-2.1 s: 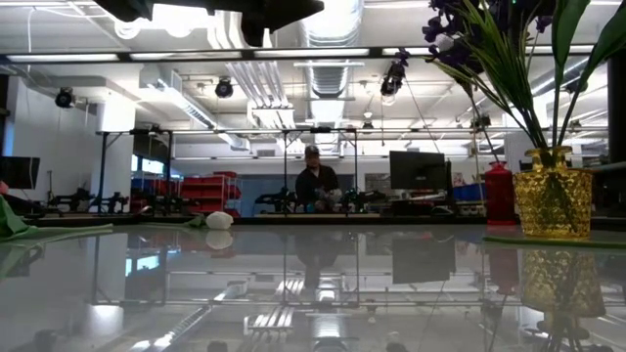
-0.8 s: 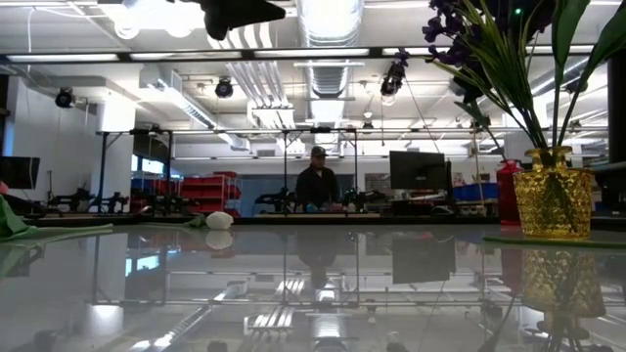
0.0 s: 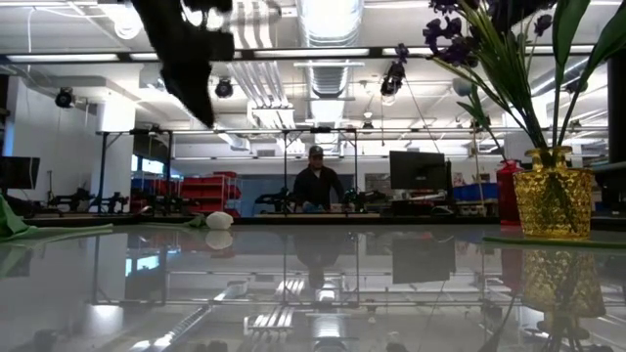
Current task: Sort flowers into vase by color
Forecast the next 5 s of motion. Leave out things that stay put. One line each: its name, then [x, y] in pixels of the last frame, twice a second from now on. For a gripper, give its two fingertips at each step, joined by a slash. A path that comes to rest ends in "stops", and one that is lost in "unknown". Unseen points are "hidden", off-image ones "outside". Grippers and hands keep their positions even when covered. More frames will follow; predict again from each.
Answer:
white tulip with thin stem: [202, 222] [202, 222] [202, 222] [233, 193] [287, 55] [337, 39] [367, 54] [371, 54] [373, 48] [375, 42] [395, 38]
robot's left gripper: [211, 126]/[213, 122] [195, 196]/[186, 198] [198, 226]/[183, 232] [230, 208]/[229, 208] [294, 57]/[294, 57] outside [359, 15]/[359, 15] [360, 11]/[360, 11] [360, 10]/[360, 10] [361, 5]/[361, 5] [344, 8]/outside
robot's right gripper: [492, 41]/[504, 39] outside outside outside outside outside/[378, 11] [354, 22]/[353, 36] [357, 23]/[356, 35] [360, 19]/[359, 28] [359, 29]/[358, 31] [374, 18]/[374, 18]

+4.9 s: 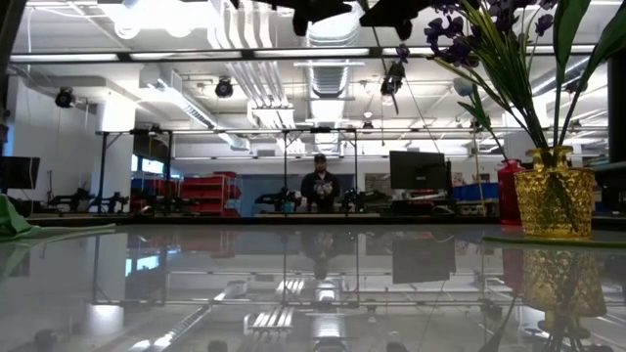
white tulip with thin stem: [377, 37] [445, 40] [493, 55] [502, 70] [505, 74] [505, 79] [504, 82] [503, 90] [499, 100] [490, 111] [486, 114]
red glass vase: [512, 194] [512, 194] [512, 194] [512, 194] [512, 194] [512, 194] [512, 194] [512, 194] [508, 194] [501, 194] [499, 194]
robot's left gripper: [352, 6]/outside [329, 7]/outside [324, 7]/outside [325, 11]/[327, 0] [324, 14]/[327, 4] [324, 15]/[327, 5] stops
robot's right gripper: [365, 26]/[365, 27] [427, 8]/[427, 8] [481, 44]/[481, 44] [496, 68]/[497, 68] [500, 71]/[500, 71] [502, 72]/[503, 72] [502, 73]/[502, 73] [503, 89]/[503, 89] [502, 100]/[502, 100] [492, 120]/[492, 120] [484, 117]/[495, 117]

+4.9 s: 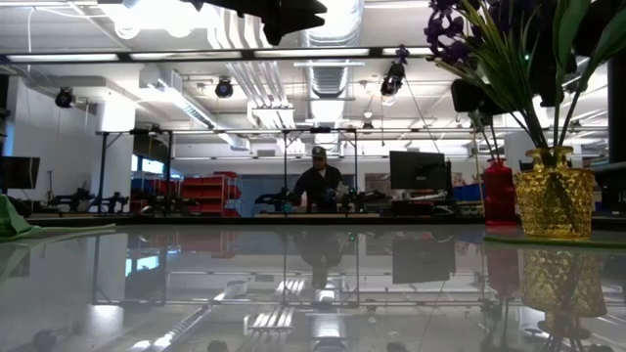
white tulip with broad leaves: [23, 226] [23, 226] [23, 226] [23, 226] [23, 226] [23, 221] [213, 47] hidden [375, 15] [374, 16] [394, 16]
robot's left gripper: [325, 20]/[327, 9] [336, 5]/outside [198, 62]/[189, 44] [47, 155]/[9, 149] [35, 235]/outside [14, 236]/[11, 236] [218, 65]/[218, 65] outside outside outside outside
robot's right gripper: [484, 120]/[491, 120] [474, 85]/[494, 87] [480, 35]/[501, 40] [481, 20]/[500, 27] [485, 18]/[506, 26] [488, 14]/[508, 21] outside outside outside outside outside

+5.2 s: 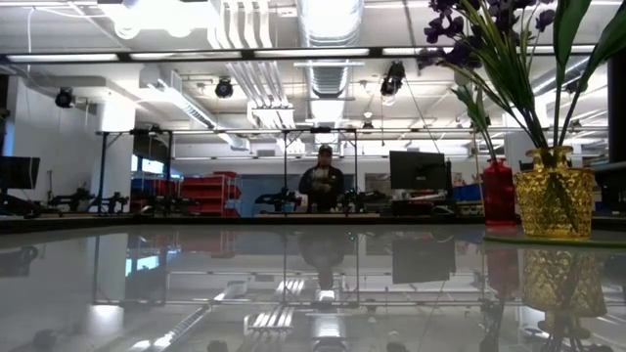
white tulip with broad leaves: [408, 15] [477, 15] [494, 33] [492, 59] [490, 72] [491, 90] [492, 99] [492, 101] [495, 104] [499, 106] [503, 108]
robot's right gripper: outside outside [478, 36]/[479, 36] [495, 60]/[495, 60] [489, 72]/[489, 72] [488, 91]/[489, 91] [483, 87]/[498, 89] [473, 60]/[492, 63] [464, 61]/[488, 65] [468, 34]/[491, 43] outside

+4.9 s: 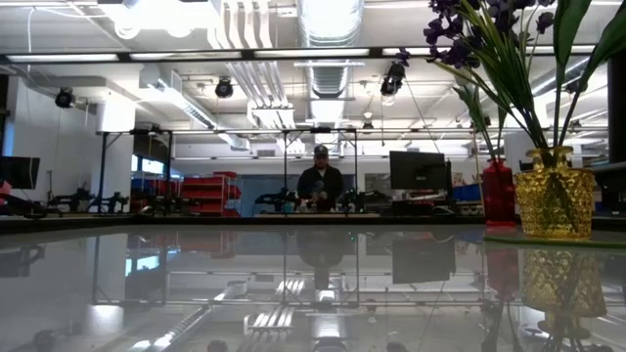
flower with long green stem: [572, 243] [572, 243] [572, 243] [572, 243] [572, 243] [572, 243] [572, 243] [554, 196] [536, 149] [553, 106] [577, 79]
robot's left gripper: outside outside outside outside outside outside outside outside outside [508, 77]/[515, 64] [546, 115]/[552, 111]

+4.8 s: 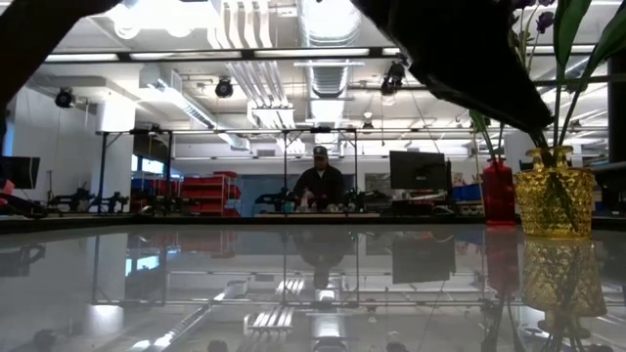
flower with long green stem: [577, 81] [577, 76] [577, 71] hidden hidden hidden hidden hidden hidden hidden [424, 18]
robot's left gripper: [528, 123]/[534, 119] [550, 93]/[553, 90] [541, 107]/[541, 107] [494, 20]/[494, 20] outside outside outside outside outside outside outside

